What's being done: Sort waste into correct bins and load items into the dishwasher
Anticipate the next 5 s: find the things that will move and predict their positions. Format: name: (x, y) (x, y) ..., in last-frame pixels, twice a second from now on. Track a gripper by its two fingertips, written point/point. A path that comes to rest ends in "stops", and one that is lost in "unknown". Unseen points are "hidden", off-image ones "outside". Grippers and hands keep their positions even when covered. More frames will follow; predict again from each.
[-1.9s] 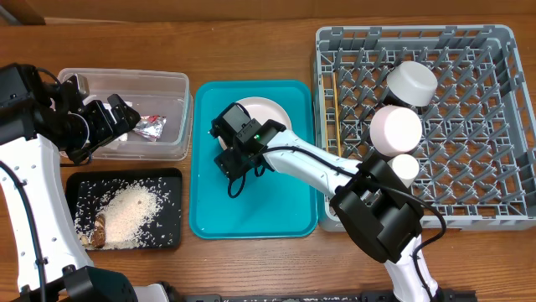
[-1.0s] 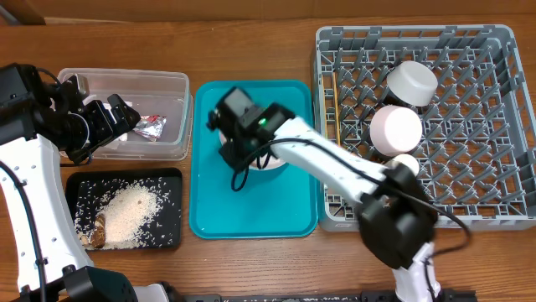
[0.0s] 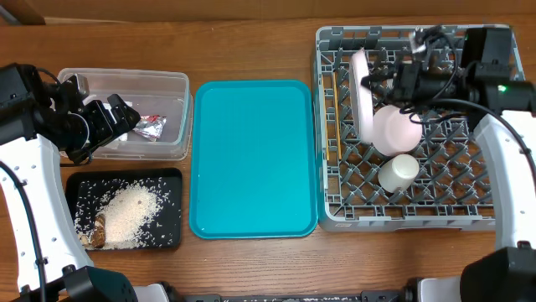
pink plate: (361, 96) (358, 102) (354, 107) (351, 112) stops
robot's right gripper: (362, 83)/(362, 83) (364, 91)/(364, 91) (360, 88)/(386, 102) (371, 83)/(401, 97) (381, 78)/(414, 90) (383, 79)/(417, 91) (433, 108)/(485, 107) (451, 187)/(511, 170) (406, 168)/(450, 155) (381, 171)/(418, 167) (378, 173)/(415, 170)

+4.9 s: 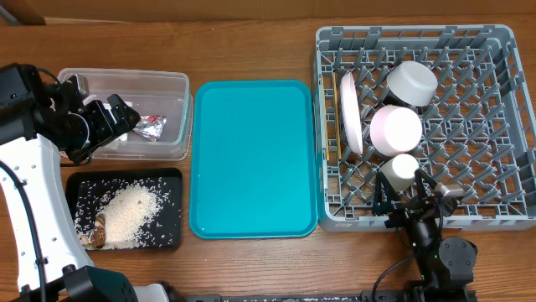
robot's left gripper: (105, 139)/(140, 117) (105, 139)/(140, 117) (101, 139)/(137, 116) (127, 147)/(172, 138) (155, 214)/(197, 207) (141, 154)/(185, 156) (146, 169)/(188, 170) (153, 176)/(196, 179) (139, 180)/(183, 175) (135, 181)/(179, 175) (135, 181)/(178, 175)

